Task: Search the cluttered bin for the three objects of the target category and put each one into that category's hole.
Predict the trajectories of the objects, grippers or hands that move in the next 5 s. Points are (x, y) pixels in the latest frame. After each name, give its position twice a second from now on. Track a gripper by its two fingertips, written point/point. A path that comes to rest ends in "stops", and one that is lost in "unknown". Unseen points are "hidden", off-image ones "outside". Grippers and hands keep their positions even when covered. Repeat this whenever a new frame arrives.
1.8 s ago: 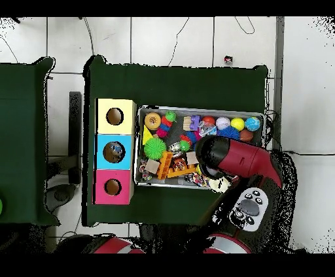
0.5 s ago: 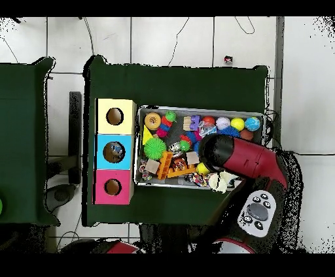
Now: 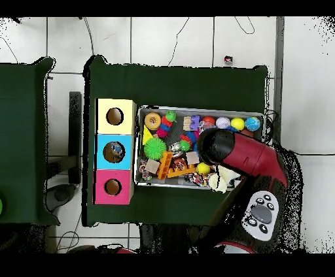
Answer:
gripper: (230, 148)/(237, 156) (226, 134)/(233, 143) (221, 127)/(228, 135) (205, 115)/(212, 124) (201, 115)/(206, 124) (206, 119)/(211, 127) (209, 122)/(215, 130) (210, 119)/(216, 128) (210, 121)/(215, 129) (209, 123)/(215, 132) (207, 131)/(212, 139)

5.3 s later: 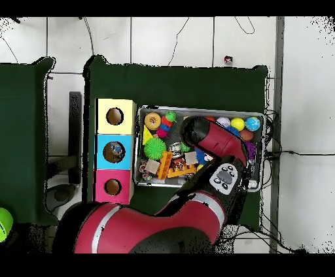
gripper: (207, 133)/(212, 141) (206, 133)/(210, 142) (205, 133)/(210, 141) (205, 133)/(209, 141) (205, 133)/(209, 140) (206, 134)/(208, 136) (205, 136)/(205, 136) (204, 142)/(204, 142) (204, 142)/(204, 142) (204, 141)/(204, 141) (204, 137)/(204, 137)

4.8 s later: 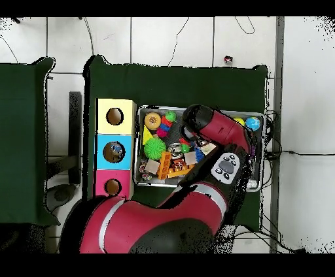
gripper: (204, 138)/(204, 138) (203, 134)/(203, 134) (205, 130)/(205, 130) (208, 125)/(208, 125) (207, 126)/(211, 135) (205, 131)/(209, 140) (206, 128)/(211, 137) (206, 130)/(211, 139) (200, 129)/(205, 138) (204, 133)/(207, 143) (210, 134)/(208, 144)

